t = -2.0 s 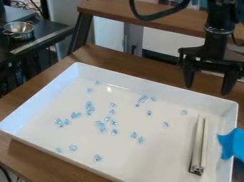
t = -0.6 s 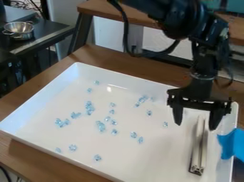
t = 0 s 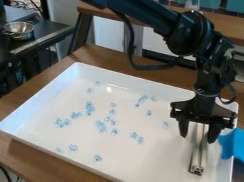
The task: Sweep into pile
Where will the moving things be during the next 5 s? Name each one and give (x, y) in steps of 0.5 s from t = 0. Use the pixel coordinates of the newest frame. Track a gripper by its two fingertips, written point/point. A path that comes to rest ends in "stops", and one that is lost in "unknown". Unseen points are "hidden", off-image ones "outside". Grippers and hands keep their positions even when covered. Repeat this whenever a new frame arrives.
silver aluminium bar: (199, 146) (189, 143) (155, 135) (118, 132) (79, 115) (65, 99) (91, 85) (152, 95) (209, 123) (199, 130) (184, 126)
blue crystal beads: (106, 119) (106, 119) (105, 119) (101, 117) (90, 112) (88, 112) stops
black robot gripper: (184, 138)/(210, 143) (182, 139)/(199, 143) (149, 131)/(165, 134) (114, 126)/(128, 130) (75, 111)/(88, 115) (62, 93)/(74, 97) (88, 79)/(101, 82) (147, 93)/(162, 96) (201, 122)/(218, 125) (192, 128)/(208, 132) (178, 123)/(193, 127)

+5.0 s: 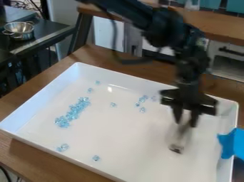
silver aluminium bar: (184, 126) (157, 117) (143, 110) (121, 103) (96, 97) (102, 96) (108, 95) (110, 109) (110, 132) (96, 136) (74, 127)
blue crystal beads: (88, 111) (88, 111) (87, 109) (82, 108) (77, 106) (73, 106) (68, 106) (67, 106) (66, 106) (66, 105) (63, 104)
black robot gripper: (178, 123)/(193, 127) (151, 115)/(165, 118) (138, 107)/(151, 111) (116, 100)/(128, 102) (92, 93)/(104, 96) (98, 93)/(111, 95) (104, 92)/(117, 94) (107, 104)/(121, 107) (109, 125)/(122, 130) (94, 127)/(107, 133) (71, 119)/(83, 126)

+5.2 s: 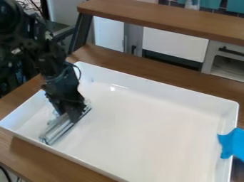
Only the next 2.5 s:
silver aluminium bar: (66, 123) (54, 115) (57, 105) (96, 83) (155, 105) (201, 131)
blue crystal beads: (61, 103) (54, 100) stops
black robot gripper: (62, 116)/(74, 123) (50, 107)/(62, 114) (54, 97)/(66, 103) (93, 77)/(107, 81) (150, 100)/(165, 104) (194, 128)/(212, 133)

